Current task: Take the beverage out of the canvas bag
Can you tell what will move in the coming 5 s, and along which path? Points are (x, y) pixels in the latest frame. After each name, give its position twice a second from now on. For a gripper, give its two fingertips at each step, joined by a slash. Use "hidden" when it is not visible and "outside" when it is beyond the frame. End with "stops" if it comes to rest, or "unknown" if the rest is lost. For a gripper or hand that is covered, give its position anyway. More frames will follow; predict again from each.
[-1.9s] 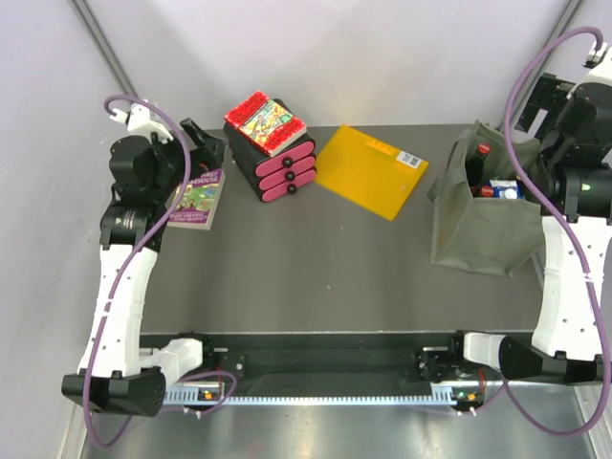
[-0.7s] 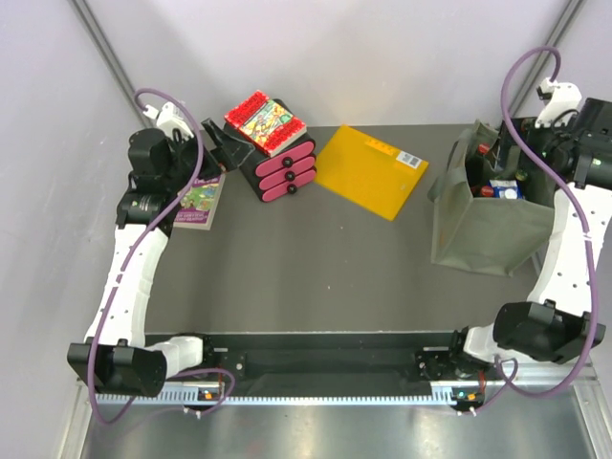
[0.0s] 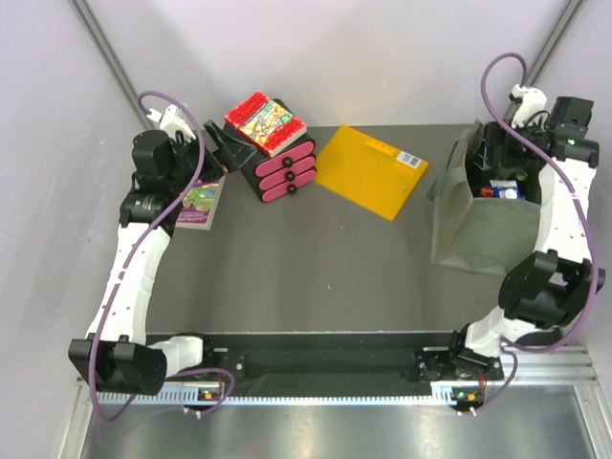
cola bottle with red cap: (473, 175) (473, 175) (479, 167) (485, 157) (496, 143) (499, 130) (492, 124) (460, 143) (423, 174) (410, 187) (407, 189)
robot's left gripper: (230, 158)/(253, 148) (231, 163)/(254, 151) (246, 165)/(270, 157) (301, 161)/(327, 165) (342, 157)/(368, 168) (376, 153)/(400, 170) (384, 146)/(408, 167) (405, 137)/(423, 164) (412, 150)/(427, 180) (407, 166)/(422, 198) (413, 172)/(428, 200)
robot's right gripper: (471, 158)/(499, 154) (463, 152)/(480, 148) (470, 150)/(478, 148) (485, 126)/(494, 124) (507, 89)/(517, 87) (514, 68)/(526, 66) (512, 45)/(523, 42) (482, 56)/(491, 51) (410, 109)/(416, 104) (403, 122)/(409, 117) (401, 127)/(407, 122)

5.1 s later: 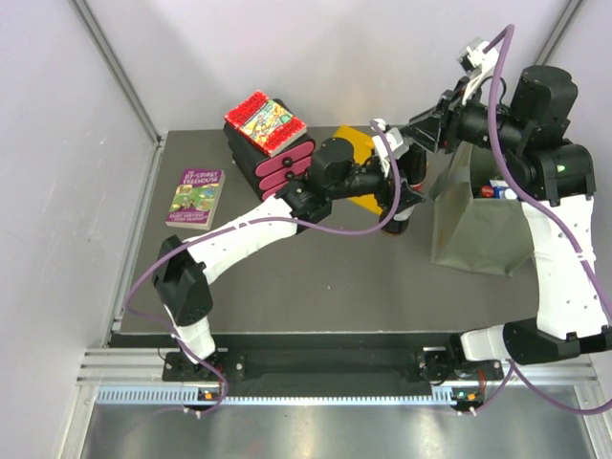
cola bottle with red cap: (406, 187) (386, 202) (328, 217) (266, 195) (237, 189) (234, 189) (238, 189) (235, 197) (232, 199) stops
robot's left gripper: (414, 175)/(426, 197) (390, 196)/(403, 216) (327, 202)/(345, 217) (259, 184)/(281, 191) (229, 179)/(251, 183) (227, 181)/(248, 184) (233, 178)/(253, 184) (230, 186)/(251, 192) (219, 170)/(247, 178) (201, 153)/(233, 160) (262, 153)/(289, 158)
robot's right gripper: (400, 127)/(407, 122) (388, 151)/(408, 126) (387, 155)/(409, 121) (383, 184)/(405, 153) (383, 188)/(404, 158) (383, 191)/(405, 160) (385, 194)/(406, 162) (385, 193)/(406, 161) (385, 193)/(407, 161) (402, 161)/(431, 129) (496, 124)/(535, 119)

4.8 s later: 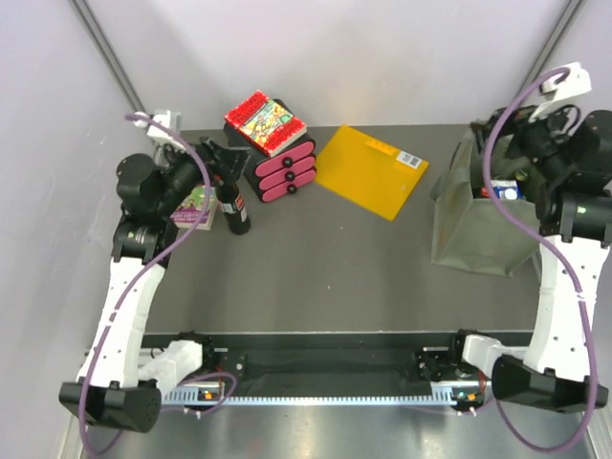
cola bottle with red cap: (474, 214) (474, 214) hidden hidden hidden hidden hidden hidden (488, 180) (494, 158) (487, 142)
robot's left gripper: (222, 145)/(251, 149) (327, 183)/(352, 194) (346, 195)/(369, 207) (352, 193)/(373, 206) (352, 197)/(373, 210) (350, 201)/(372, 214) (348, 202)/(370, 215) (351, 192)/(372, 207) (363, 179)/(383, 200) (378, 174)/(397, 198) (382, 162)/(401, 190)
robot's right gripper: (473, 122)/(515, 110) (495, 157)/(528, 153) (479, 193)/(508, 183) (476, 202)/(505, 191) (471, 198)/(495, 187) (466, 195)/(483, 186) (471, 195)/(482, 190) (479, 183)/(487, 180) (499, 134)/(509, 130) (510, 96)/(520, 92) (510, 63)/(522, 59)

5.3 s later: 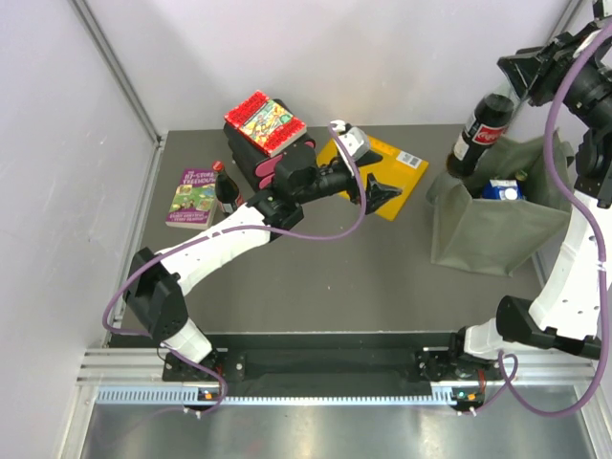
cola bottle with red cap: (481, 133) (437, 159) (412, 177) (409, 183) (408, 186) (354, 216) (313, 199) (292, 190) (288, 194) (286, 198) (282, 201)
robot's left gripper: (383, 158)/(401, 190) (400, 126)/(418, 164) (411, 152)/(425, 186) (407, 165)/(423, 195) (415, 170)/(427, 192) (359, 207)/(373, 224) (310, 191)/(329, 204) (285, 174)/(305, 184) (284, 183)/(303, 192) (281, 186)/(301, 195) (270, 166)/(299, 180)
robot's right gripper: (502, 55)/(512, 50) (451, 81)/(458, 76) (408, 115)/(415, 109) (405, 121)/(412, 115) (405, 126)/(412, 120) (397, 147)/(423, 114) (388, 202)/(410, 172) (389, 205)/(413, 176) (390, 205)/(414, 175) stops

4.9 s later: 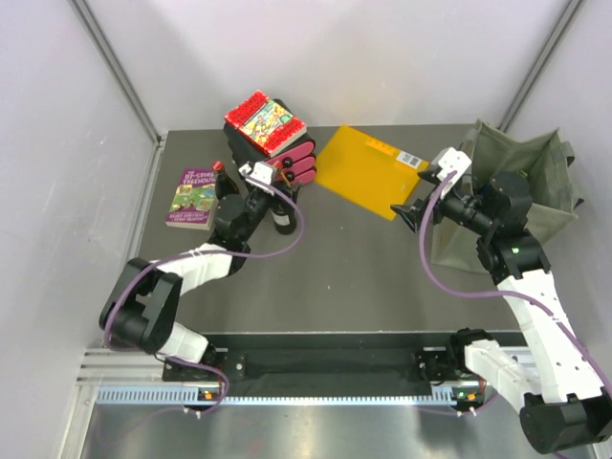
robot's left gripper: (271, 166)/(299, 180) (258, 135)/(291, 145) (322, 147)/(347, 152) (391, 174)/(414, 173) (443, 182)/(466, 182) (463, 199)/(486, 204) (477, 203)/(477, 203) (472, 209)/(472, 209) (470, 209)/(470, 209) (467, 205)/(467, 205) (466, 205)/(466, 205)
robot's right gripper: (392, 204)/(417, 174) (427, 151)/(463, 125) (515, 147)/(530, 145) (512, 195)/(519, 193) (499, 219)/(504, 216) (492, 227)/(498, 222) (495, 215)/(507, 209) (514, 164)/(537, 162) (496, 190)/(529, 186) (485, 192)/(520, 184) (482, 196)/(516, 188)

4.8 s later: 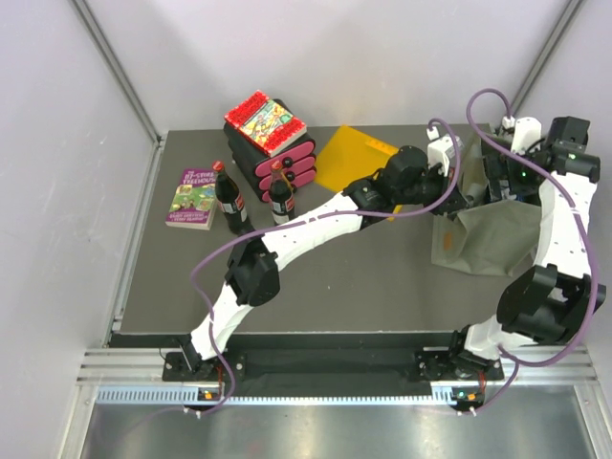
blue and pink juice carton: (492, 208) (492, 208) (495, 200) (503, 176) (506, 165) (501, 154) (495, 134) (458, 138) (395, 197) (360, 213) (331, 200)
robot's left gripper: (467, 205)/(467, 205) (464, 203)/(465, 203) (431, 183)/(451, 192) (414, 156)/(437, 175) (442, 133)/(455, 168) (464, 146)/(475, 183) (456, 135)/(469, 173) (419, 126)/(436, 170) (355, 198)/(372, 235) (304, 221)/(331, 244) (275, 232)/(304, 249)
robot's right gripper: (486, 193)/(521, 184) (486, 195)/(503, 191) (490, 185)/(508, 180) (506, 153)/(527, 148) (512, 142)/(534, 137) (519, 129)/(544, 123) (519, 109)/(546, 102) (485, 112)/(506, 104) (397, 179)/(409, 166) (354, 202)/(362, 188) (319, 179)/(327, 165)

